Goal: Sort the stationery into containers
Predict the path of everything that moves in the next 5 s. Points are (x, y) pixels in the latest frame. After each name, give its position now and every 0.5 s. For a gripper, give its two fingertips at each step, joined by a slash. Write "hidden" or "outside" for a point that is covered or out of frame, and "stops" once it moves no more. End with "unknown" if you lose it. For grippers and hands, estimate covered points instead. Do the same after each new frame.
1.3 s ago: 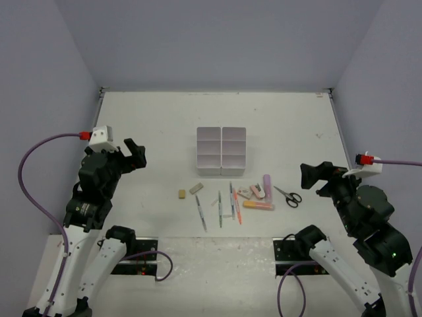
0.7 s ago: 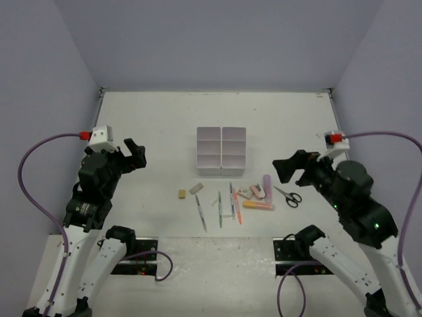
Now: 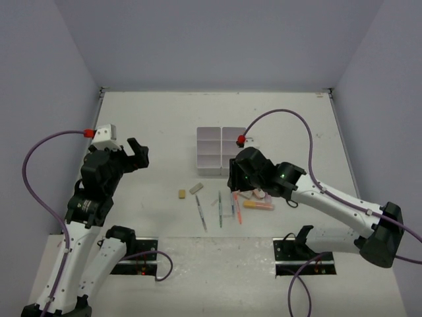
robot's left gripper: (122, 151)/(147, 148) (123, 151)/(147, 148) (125, 151)/(149, 148) (173, 163)/(194, 172) (203, 192)/(217, 203) (207, 200)/(214, 206) (210, 199)/(217, 205) (210, 200)/(216, 205) (214, 201)/(216, 203) (212, 200)/(214, 201) (204, 169)/(206, 169)
robot's right gripper: (228, 183)/(238, 182) (229, 191)/(237, 190) (232, 193)/(240, 191) (242, 191)/(249, 189) (258, 195)/(266, 193) (260, 196)/(268, 194) (260, 196)/(267, 194) (259, 196)/(267, 194) (260, 196)/(268, 194) (260, 196)/(268, 194) (249, 197)/(256, 195)

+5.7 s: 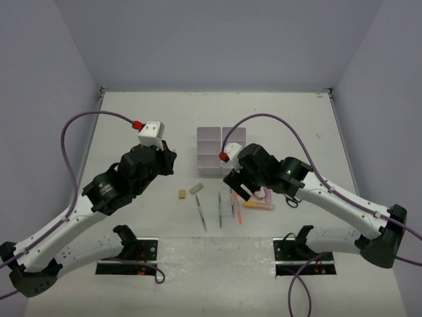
clear pen cap: (175, 152) (171, 153) (171, 155) (171, 156) (160, 157) (161, 160) (159, 160) (151, 159) (148, 157) stops
robot's left gripper: (173, 153)/(175, 154) (168, 156)/(170, 156) (170, 157)/(171, 157) (170, 158)/(172, 158) (159, 159)/(160, 159) (160, 162)/(162, 162) (158, 162)/(159, 162) (150, 160)/(151, 160) (148, 159)/(149, 159) stops
robot's right gripper: (238, 190)/(252, 172) (233, 201)/(238, 200) (231, 208)/(236, 207) (232, 206)/(237, 205) (218, 199)/(224, 198) (216, 202)/(223, 200) (214, 200)/(225, 195) (228, 196)/(230, 183) (225, 197)/(219, 188) (230, 200)/(212, 187) (223, 198)/(210, 188)

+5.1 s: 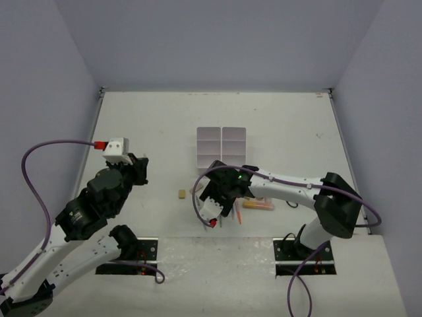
grey-purple pen: (201, 213) (201, 213) (201, 213) (197, 213) (193, 213) (190, 213) stops
robot's right gripper: (222, 198)/(210, 189) (223, 201)/(213, 194) (223, 204)/(215, 199) (220, 205)/(216, 202) (214, 204)/(212, 203) (215, 204)/(212, 201) (212, 204)/(211, 202) (211, 203)/(211, 203) (211, 204)/(211, 204) (212, 206)/(212, 206) (218, 207)/(218, 206)

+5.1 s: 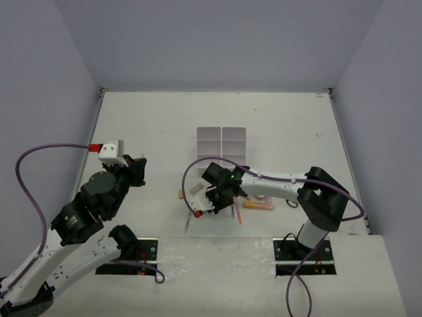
green pen: hidden hidden hidden hidden hidden (212, 186) (217, 190) (212, 194) (206, 193) (206, 191) (207, 188)
clear pen cap: (142, 157) (142, 157) (142, 157) (142, 157) (144, 156) (152, 153) (174, 150) (188, 150) (192, 150) (194, 151) (196, 153)
robot's left gripper: (143, 158)/(145, 158) (143, 158)/(145, 158) (143, 158)/(144, 158) (143, 158)/(144, 158) (143, 158)/(145, 158) (152, 154)/(154, 154) (179, 150)/(180, 151) (189, 150)/(190, 151) (193, 149)/(193, 150) (198, 152)/(198, 153) (198, 154)/(198, 154)
robot's right gripper: (218, 205)/(218, 205) (215, 201)/(215, 201) (215, 202)/(213, 200) (214, 201)/(214, 201) (215, 196)/(215, 196) (217, 186)/(217, 186) (222, 202)/(222, 202) (213, 203)/(213, 203) (206, 201)/(206, 201) (208, 198)/(208, 198) (209, 195)/(209, 195)

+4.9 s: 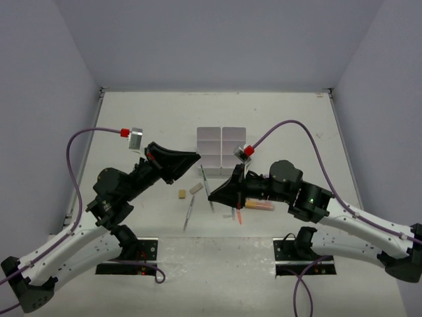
green pen: (207, 189) (207, 185) (206, 185) (205, 185) (204, 184) (205, 180) (206, 178) (205, 177) (203, 174) (200, 173) (196, 174)
robot's left gripper: (198, 153)/(199, 154) (197, 154)/(198, 155) (197, 154)/(197, 154) (197, 154)/(197, 155) (198, 155)/(198, 156) (200, 156)/(200, 157) (201, 156)/(201, 157) (202, 156)/(202, 157) (202, 157)/(203, 160) (203, 161)/(203, 162) (199, 163)/(200, 163)
robot's right gripper: (209, 196)/(209, 196) (209, 193)/(209, 193) (208, 193)/(208, 193) (207, 193)/(207, 193) (207, 192)/(207, 192) (207, 187)/(207, 187) (209, 186)/(209, 186) (209, 185)/(209, 185) (206, 181)/(206, 181) (202, 182)/(202, 181) (194, 185)/(195, 182)

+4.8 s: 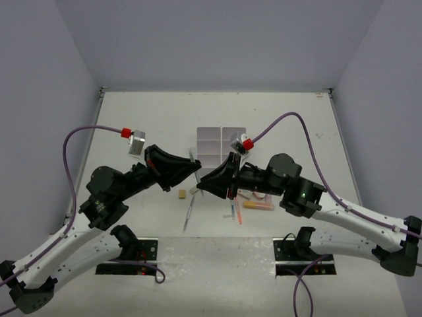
robot's left gripper: (200, 162)/(200, 163) (199, 163)/(199, 164) (198, 161)/(199, 164) (195, 150)/(201, 162) (190, 143)/(196, 156) (195, 146)/(196, 149) (196, 148)/(196, 149) (196, 147)/(196, 148) (192, 145)/(192, 146) stops
robot's right gripper: (197, 184)/(198, 181) (189, 183)/(190, 181) (189, 182)/(189, 181) (189, 181)/(189, 180) (189, 183)/(189, 182) (189, 184)/(189, 183) (190, 185)/(190, 184) (191, 182)/(191, 181) (187, 178)/(187, 177) stops

